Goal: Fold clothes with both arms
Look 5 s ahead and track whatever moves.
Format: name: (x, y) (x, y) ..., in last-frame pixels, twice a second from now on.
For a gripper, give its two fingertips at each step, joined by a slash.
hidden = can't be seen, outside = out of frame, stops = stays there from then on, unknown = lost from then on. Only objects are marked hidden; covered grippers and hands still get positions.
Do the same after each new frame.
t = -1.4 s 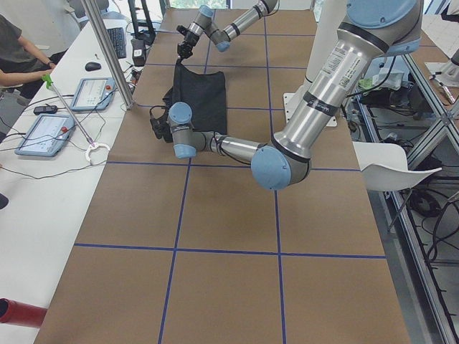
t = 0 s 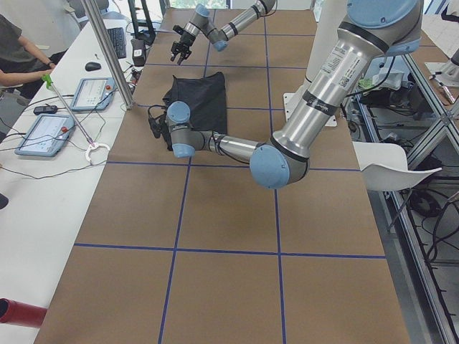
black shirt: (196, 110) (196, 110) (196, 110) (196, 110) (196, 110) (196, 110) (196, 110) (196, 110) (197, 110) (198, 110) (209, 111)
robot's left gripper: (172, 132)/(170, 126) (169, 137)/(162, 120) (167, 134)/(160, 116) (169, 129)/(162, 111) stops
robot's right gripper: (173, 61)/(179, 63) (173, 59)/(183, 63) (183, 59)/(193, 62) (197, 67)/(208, 67) (208, 71)/(217, 68) (214, 74)/(220, 69) (219, 80)/(224, 74) (219, 80)/(224, 74) (221, 80)/(223, 77) (227, 77)/(227, 77) (245, 77)/(245, 77)

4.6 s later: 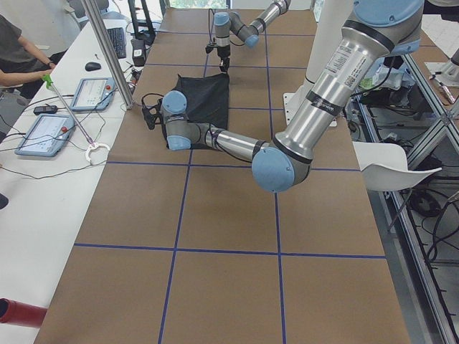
black shirt: (199, 110) (211, 111) (224, 111) (230, 112) stops
robot's left gripper: (169, 128)/(163, 110) (170, 127)/(163, 109) (170, 127)/(163, 109) (170, 127)/(163, 109) (170, 126)/(164, 108) (181, 129)/(175, 111) (201, 141)/(195, 125) (204, 153)/(199, 137) (206, 155)/(201, 140) stops
robot's right gripper: (229, 76)/(229, 76) (249, 78)/(249, 77) (273, 86)/(273, 86) (282, 91)/(282, 91) (275, 89)/(276, 87) (251, 76)/(255, 73) (236, 68)/(241, 66) (234, 67)/(239, 64) (232, 66)/(237, 64) stops

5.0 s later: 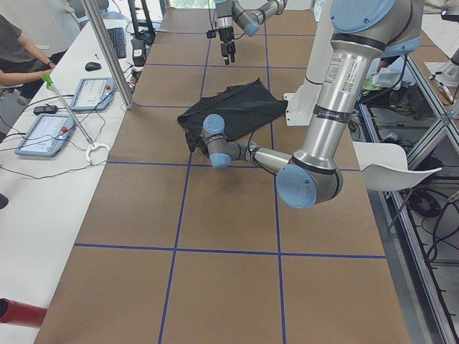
black shirt: (233, 113) (233, 113) (233, 113) (232, 112) (225, 109) (218, 107) (212, 108) stops
robot's left gripper: (207, 153)/(204, 142) (207, 152)/(204, 143) (205, 145)/(205, 145) (199, 135)/(199, 135) (185, 122)/(185, 122) (172, 104)/(172, 103) (161, 101)/(161, 101) (156, 104)/(155, 102) (154, 106)/(151, 92) (161, 115)/(159, 97) (163, 126)/(163, 108)
robot's right gripper: (229, 64)/(234, 62) (228, 64)/(234, 62) (228, 64)/(233, 62) (227, 63)/(233, 61) (226, 61)/(232, 60) (225, 61)/(231, 59) (224, 60)/(230, 58) (224, 59)/(230, 58) (223, 63)/(229, 61) (229, 75)/(233, 72) (241, 89)/(243, 83)

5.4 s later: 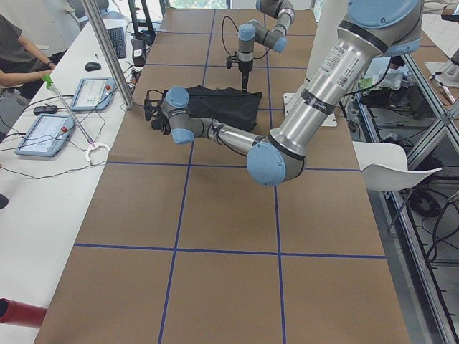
robot's right gripper: (246, 92)/(246, 84) (249, 93)/(248, 87) (251, 95)/(250, 90) (251, 96)/(250, 91) (249, 95)/(248, 90) (246, 93)/(245, 88) (247, 93)/(245, 87) (254, 97)/(252, 90) (251, 94)/(249, 89) (249, 93)/(248, 88) (247, 90)/(246, 85)

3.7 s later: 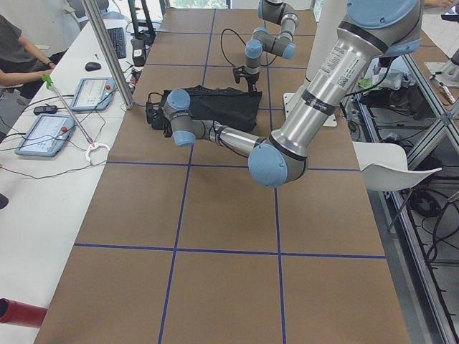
robot's right gripper: (254, 97)/(251, 90) (250, 93)/(248, 89) (248, 92)/(247, 87) (247, 87)/(246, 82) (247, 86)/(246, 80) (244, 93)/(243, 88) (242, 95)/(240, 90) (237, 92)/(235, 86) (235, 87)/(233, 82) (235, 82)/(233, 77) (234, 87)/(232, 82)

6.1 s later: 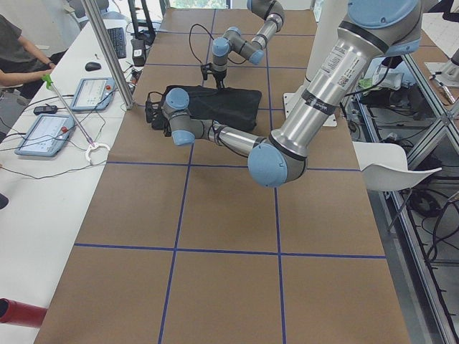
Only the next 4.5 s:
robot's left gripper: (166, 132)/(165, 114) (166, 132)/(165, 114) (166, 131)/(165, 114) (166, 128)/(166, 110) (169, 122)/(169, 104) (173, 123)/(173, 105) (175, 125)/(175, 106) (178, 130)/(178, 112) stops
robot's right gripper: (222, 93)/(220, 87) (219, 88)/(218, 83) (218, 78)/(216, 72) (221, 70)/(219, 65) (225, 78)/(225, 74) (228, 80)/(230, 79) (231, 84)/(236, 83) (241, 92)/(247, 90) (246, 90)/(251, 89) (251, 93)/(256, 91)

